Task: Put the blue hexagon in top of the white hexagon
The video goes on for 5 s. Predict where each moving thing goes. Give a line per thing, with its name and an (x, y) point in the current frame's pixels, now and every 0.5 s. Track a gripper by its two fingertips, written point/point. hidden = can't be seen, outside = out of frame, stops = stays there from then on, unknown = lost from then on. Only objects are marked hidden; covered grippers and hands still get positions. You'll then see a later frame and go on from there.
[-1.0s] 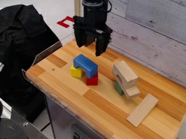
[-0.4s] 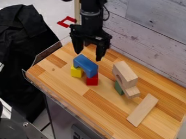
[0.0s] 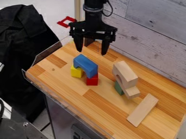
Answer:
blue arch block: (85, 66) (85, 66) (85, 66) (85, 66) (85, 66) (86, 66) (87, 66) (94, 53) (112, 48) (125, 51) (133, 55)
black robot gripper: (80, 52)/(103, 55) (79, 56)/(101, 56) (79, 61)/(100, 56) (80, 68)/(99, 58) (80, 69)/(97, 59) (79, 70)/(94, 61) (80, 71)/(92, 63) (87, 58)/(99, 52) (103, 53)/(118, 48) (115, 55)/(131, 50) (124, 59)/(139, 55)

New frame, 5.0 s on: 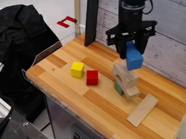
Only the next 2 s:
blue arch block: (133, 55) (131, 59) (129, 64) (129, 65) (129, 67)
black robot gripper: (124, 59)/(139, 55) (122, 62)/(137, 58) (121, 68)/(135, 63) (120, 62)/(138, 57) (118, 56)/(141, 51)

